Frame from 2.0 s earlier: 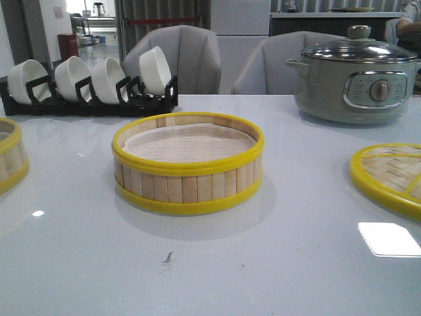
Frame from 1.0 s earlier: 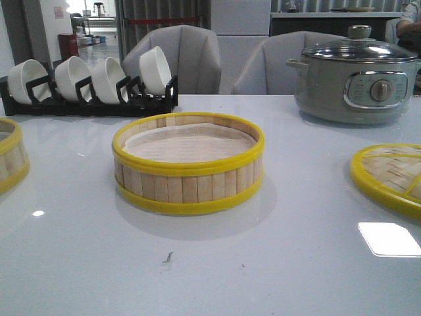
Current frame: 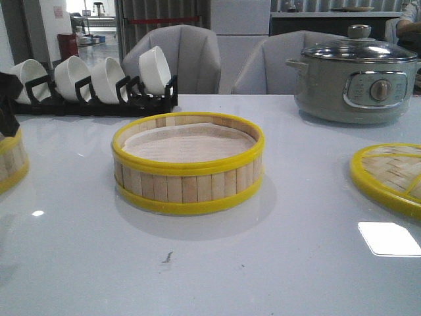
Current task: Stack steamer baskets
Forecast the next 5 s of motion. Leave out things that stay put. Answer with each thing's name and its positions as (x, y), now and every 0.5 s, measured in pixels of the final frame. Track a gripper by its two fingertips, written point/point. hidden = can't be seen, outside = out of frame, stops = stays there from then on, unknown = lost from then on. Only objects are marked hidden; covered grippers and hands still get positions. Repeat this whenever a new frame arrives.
bamboo steamer basket with yellow rims: (0, 160) (0, 160) (0, 151) (70, 115) (141, 93) (174, 112) (184, 117) (185, 118) (187, 118) (187, 117) (188, 121)
left gripper: (0, 135)/(13, 135) (3, 165)/(22, 168) (3, 146)/(15, 147) (105, 103)/(115, 104) (203, 80)/(213, 81) (236, 108)/(247, 110) (246, 117)/(257, 119) (248, 119)/(258, 121) (249, 117)/(259, 119) (250, 115)/(260, 117) (252, 123)/(263, 126)

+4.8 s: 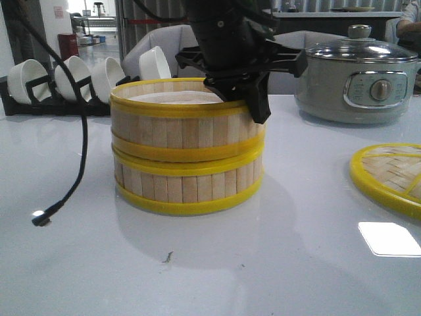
left gripper: (251, 120)/(262, 123) (249, 126)/(265, 129) (241, 125)/(271, 132) (241, 111)/(275, 120) (248, 69)/(273, 74) (228, 15)/(242, 16) outside outside outside outside outside

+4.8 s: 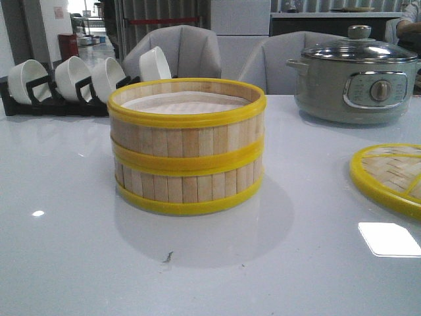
woven steamer lid with yellow rim: (420, 181) (420, 181) (420, 181) (420, 181) (420, 181) (420, 181) (420, 181) (419, 174) (391, 116) (290, 50) (213, 73)
right gripper: outside outside outside outside (420, 135)/(420, 136) (420, 147)/(420, 148) (420, 159)/(420, 160) (418, 152)/(420, 153) (384, 91)/(402, 92) (282, 21)/(302, 18) (206, 45)/(224, 43)

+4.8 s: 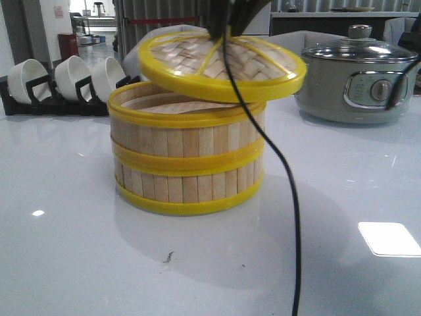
woven steamer lid with yellow rim: (222, 67) (203, 80) (186, 91) stops
right gripper: (216, 38)/(235, 36) (195, 53)/(213, 50) (176, 66)/(193, 63) outside outside outside outside outside outside outside outside

